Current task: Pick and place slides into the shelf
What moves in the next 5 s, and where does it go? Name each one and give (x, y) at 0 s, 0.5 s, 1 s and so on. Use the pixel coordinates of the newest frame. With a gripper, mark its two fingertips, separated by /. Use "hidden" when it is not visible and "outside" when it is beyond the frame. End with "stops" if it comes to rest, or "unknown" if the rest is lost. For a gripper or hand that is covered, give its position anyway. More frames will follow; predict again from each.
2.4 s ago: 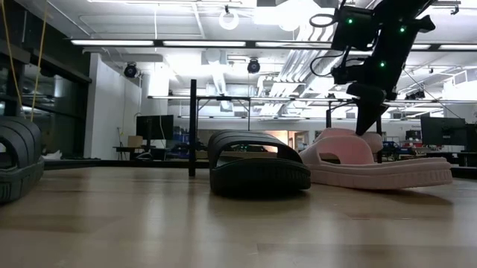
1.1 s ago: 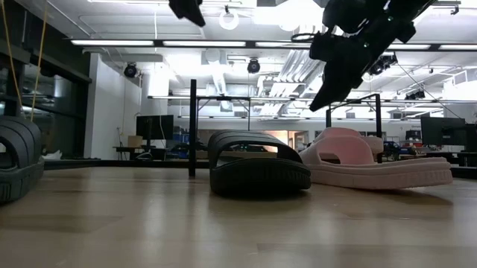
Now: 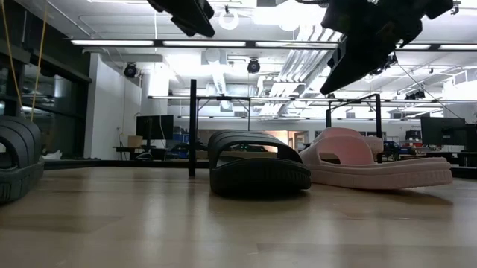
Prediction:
robot's right gripper: (323, 92)/(323, 92) (339, 87)/(339, 87) (348, 151)/(348, 151) (332, 144)/(332, 144) (334, 146)/(334, 146) (335, 146)/(335, 146) (338, 148)/(331, 144) (334, 146)/(327, 140) (338, 142)/(331, 133) (342, 141)/(337, 132) (340, 145)/(336, 136)

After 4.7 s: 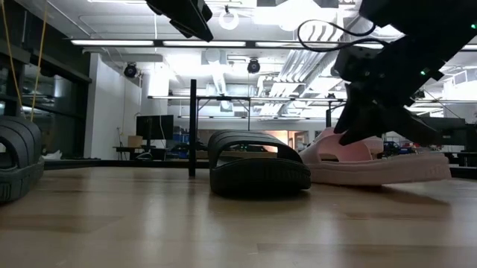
pink slide sandal: (371, 162) (370, 164) (370, 164) (370, 162) (368, 157) (356, 135) (343, 112) (332, 97) (326, 107) (319, 117) (314, 126)
robot's right gripper: (340, 141)/(335, 133) (339, 145)/(335, 137) (340, 145)/(338, 141) (339, 143)/(339, 143) (338, 133)/(337, 133) (341, 108)/(341, 108) (338, 110)/(338, 110) (316, 79)/(316, 79) (303, 83)/(303, 83) (300, 101)/(300, 101) (306, 117)/(306, 117)

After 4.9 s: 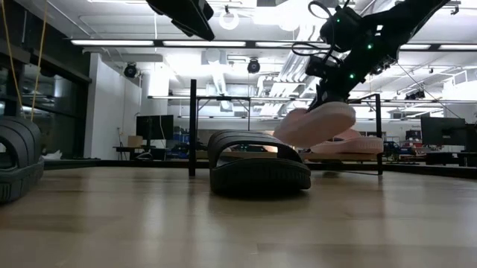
pink slide sandal: (315, 126) (314, 127) (313, 137) (315, 138) stops
robot's left gripper: (211, 29)/(205, 23) (213, 28)/(207, 21) (214, 27)/(208, 21) (214, 27)/(209, 20) (214, 26)/(209, 20) (214, 27)/(209, 20) (214, 26)/(209, 20) (214, 26)/(209, 20) (215, 26)/(210, 20) (210, 37)/(206, 33) (185, 65)/(180, 63)
robot's right gripper: (306, 117)/(306, 117) (306, 117)/(306, 117) (306, 133)/(306, 133) (313, 137)/(313, 137) (313, 138)/(312, 137) (311, 138)/(311, 131) (309, 137)/(309, 130) (310, 139)/(310, 133) (300, 116)/(299, 111) (294, 105)/(293, 101) (288, 89)/(285, 86)

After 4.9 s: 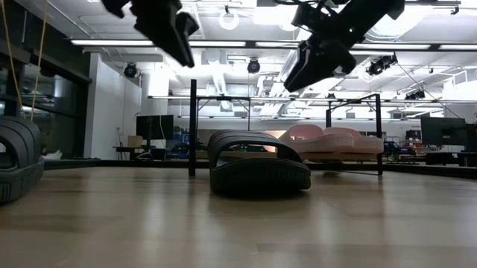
robot's left gripper: (191, 58)/(187, 56) (182, 62)/(175, 58) (169, 13)/(155, 2) outside outside stops
robot's right gripper: (289, 91)/(285, 88) (287, 79)/(283, 78) (294, 64)/(288, 70) (306, 39)/(297, 46) (307, 81)/(297, 83) (283, 119)/(274, 113) (263, 91)/(257, 78) (275, 96)/(269, 83) (283, 126)/(276, 108) (281, 133)/(274, 115) (283, 139)/(276, 120)

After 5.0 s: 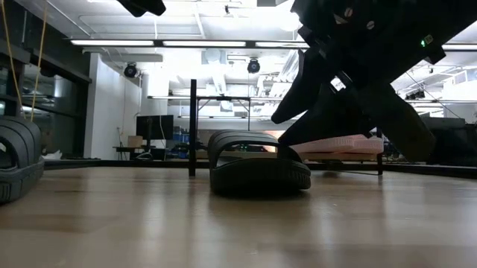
black slide sandal: (259, 164) (259, 164) (255, 163) (252, 163) (252, 163) (252, 163) (251, 156) (246, 126) (263, 115) (277, 83) (286, 72)
robot's right gripper: (283, 139)/(276, 120) (279, 161)/(272, 139) (273, 156)/(269, 135) (266, 153)/(265, 134) (265, 153)/(264, 140) (264, 150)/(264, 149) (265, 148)/(265, 148) (253, 93)/(253, 93) (275, 92)/(275, 92) (287, 53)/(287, 53) (291, 49)/(291, 49)

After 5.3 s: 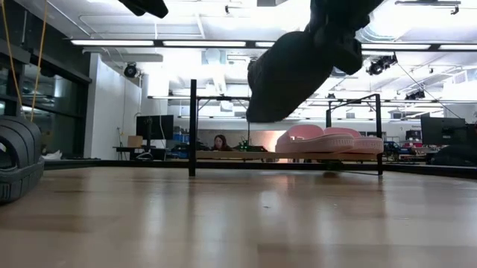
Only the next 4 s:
black slide sandal: (289, 76) (294, 54) (290, 37) (272, 60) (271, 97) (272, 105) (270, 115) (267, 128) (269, 135)
robot's right gripper: (296, 54)/(296, 54) (302, 31)/(302, 31) (307, 7)/(307, 7) (273, 32)/(273, 32) (279, 81)/(279, 81) (281, 87)/(281, 87) (274, 92)/(274, 92) (272, 120)/(272, 120) (280, 125)/(280, 125)

